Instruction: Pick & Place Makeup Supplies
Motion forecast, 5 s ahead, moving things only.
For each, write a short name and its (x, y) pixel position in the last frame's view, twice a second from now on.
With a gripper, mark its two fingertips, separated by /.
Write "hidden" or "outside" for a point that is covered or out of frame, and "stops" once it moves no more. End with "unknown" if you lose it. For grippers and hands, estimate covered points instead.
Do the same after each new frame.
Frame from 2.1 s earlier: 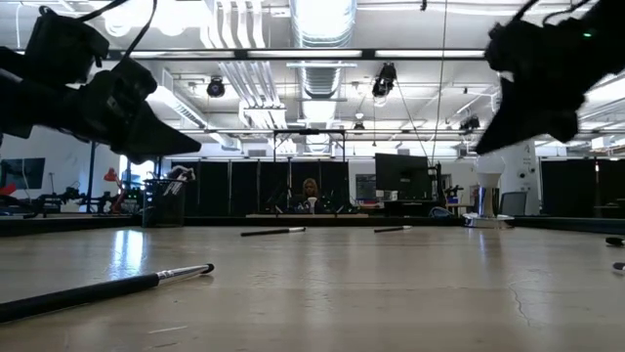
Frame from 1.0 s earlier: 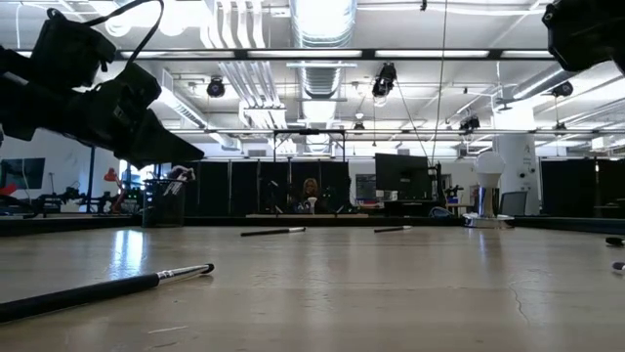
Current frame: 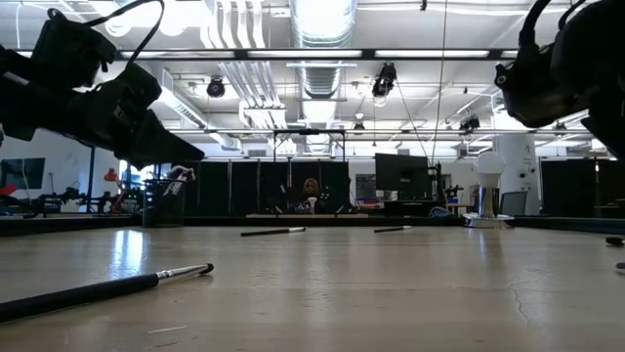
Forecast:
black makeup brush with small tip: (621, 267) (590, 266) (559, 265) (472, 238) (371, 178) (319, 111) (307, 69) (302, 51) (298, 51) (252, 84) (220, 105)
robot's left gripper: (200, 154)/(200, 154) (206, 154)/(206, 152) (216, 129)/(216, 120) (219, 101)/(216, 89) (224, 95)/(220, 82) (254, 88)/(248, 75) (260, 27)/(248, 7) (283, 4)/outside outside (245, 40)/(245, 40) (247, 91)/(247, 91)
robot's right gripper: outside outside (535, 274)/(535, 274) (395, 232)/(396, 232) (296, 135)/(297, 136) (280, 92)/(281, 93) (277, 16)/(278, 18) (273, 5)/(274, 7) (275, 9)/(278, 13) (283, 70)/(292, 76) (291, 86)/(291, 87)

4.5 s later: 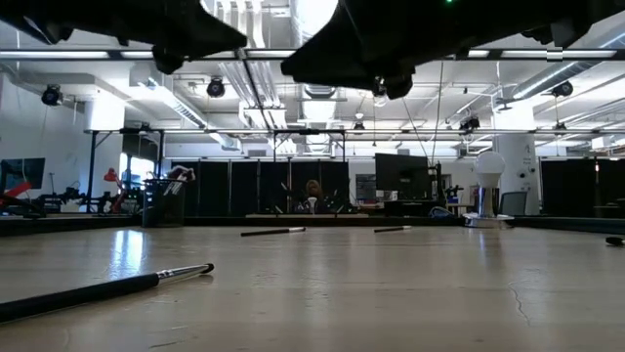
black makeup brush with small tip: (252, 84) (220, 105) (187, 126) (165, 152) (161, 178) (162, 192) (164, 194) stops
robot's left gripper: (245, 40)/(245, 40) (247, 91)/(247, 91) (192, 112)/(192, 112) (169, 139)/(169, 139) (170, 155)/(170, 155) (164, 158)/(170, 159) (168, 146)/(174, 147) (209, 125)/(209, 125) (215, 159)/(215, 159) (283, 186)/(283, 186) (292, 221)/(299, 221)
robot's right gripper: (283, 70)/(292, 76) (291, 86)/(291, 87) (296, 97)/(296, 97) (296, 98)/(296, 98) (296, 97)/(296, 97) (296, 96)/(296, 96) (296, 96)/(296, 96) (299, 92)/(299, 92) (341, 104)/(341, 104) (369, 103)/(369, 103) (370, 104)/(370, 104)

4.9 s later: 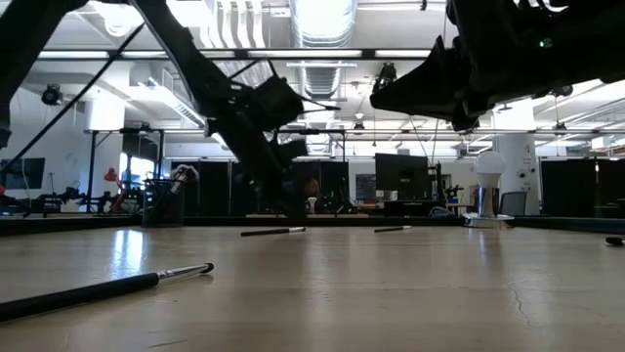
black makeup brush with silver ferrule: (273, 232) (273, 232) (272, 232) (272, 232) (264, 231) (267, 188) (233, 129) (250, 78) (301, 49) (315, 48) (313, 50)
robot's left gripper: (295, 217)/(302, 217) (298, 227)/(305, 227) (301, 218)/(308, 217) (301, 226)/(308, 226) (301, 232)/(302, 232) (303, 184)/(303, 184) (263, 93)/(263, 93) (270, 22)/(270, 22) outside outside (314, 16)/(313, 0)
robot's right gripper: (370, 104)/(370, 104) (370, 103)/(370, 103) (370, 103)/(370, 103) (370, 103)/(370, 103) (370, 103)/(370, 103) (373, 113)/(373, 113) (378, 132)/(378, 132) (339, 104)/(339, 104) (309, 37)/(313, 56) (292, 38)/(293, 40) (298, 58)/(298, 59)

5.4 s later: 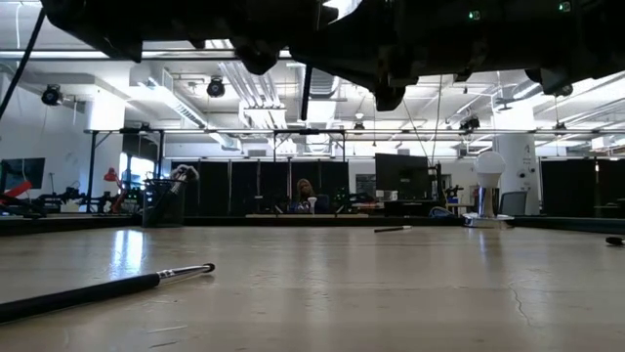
black makeup brush with silver ferrule: (311, 51) (310, 52) (309, 53) (309, 54) (310, 51) (309, 52) (294, 63) (275, 75) (220, 117) (177, 131) (172, 154)
robot's left gripper: (331, 9)/outside (310, 10)/outside outside outside (308, 5)/outside outside outside (282, 48)/(282, 47) (227, 98)/(228, 98) (178, 114)/(179, 114) (173, 132)/(175, 132)
robot's right gripper: (290, 57)/(290, 58) (291, 57)/(292, 58) (290, 53)/(291, 53) (290, 53)/(290, 53) (289, 51)/(289, 52) (289, 50)/(289, 51) (288, 49)/(291, 56) (292, 79)/(296, 85) (295, 87)/(295, 87) stops

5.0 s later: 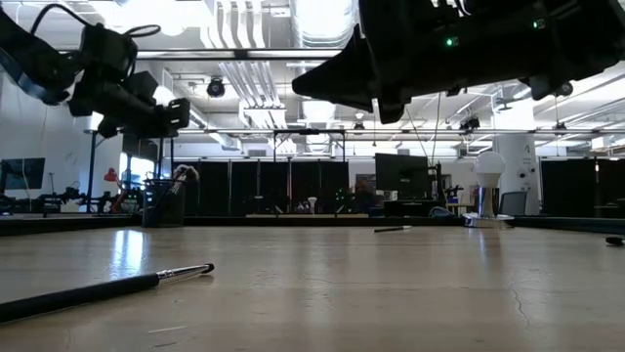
black makeup brush with silver ferrule: (172, 154) (171, 187) (171, 194) stops
black makeup brush with dark bristles: (617, 242) (617, 242) (617, 242) (617, 242) (615, 242) (614, 242) (610, 238) (552, 181) (422, 66) (360, 24) (339, 7)
robot's left gripper: (173, 132)/(175, 132) (170, 135)/(177, 134) (207, 124)/(208, 123) (202, 105)/(202, 105) (204, 103)/(204, 103) (205, 116)/(205, 115) (206, 137)/(206, 137) (240, 114)/(238, 104) (283, 60)/(275, 44) (301, 3)/outside outside
robot's right gripper: (293, 88)/(293, 88) (294, 87)/(294, 87) (323, 119)/(323, 119) (455, 142)/(455, 142) (618, 202)/outside (613, 238)/outside (602, 247)/(604, 247) (504, 179)/(504, 179) (379, 28)/(379, 28) outside outside

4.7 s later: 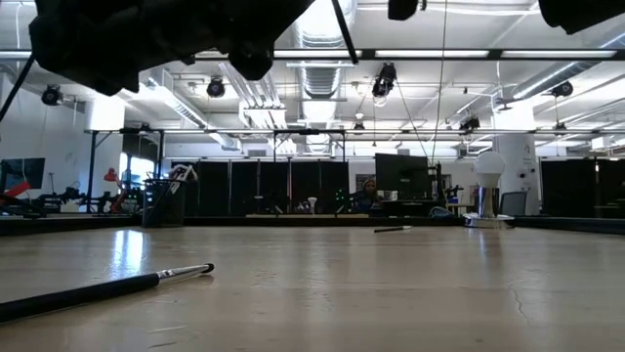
black makeup brush with dark bristles: (336, 7) (341, 6) (346, 6) (333, 21) (308, 45) (290, 106) (252, 132) (209, 144) (189, 154) (175, 172) (170, 192)
robot's left gripper: outside outside outside outside (306, 18)/(306, 17) (293, 94)/(293, 93) (255, 120)/(256, 120) (209, 132)/(210, 132) (184, 126)/(185, 126) (179, 153)/(181, 153) (174, 158)/(178, 159)
robot's right gripper: outside outside outside outside outside (320, 20)/(320, 20) (343, 75)/(343, 75) stops

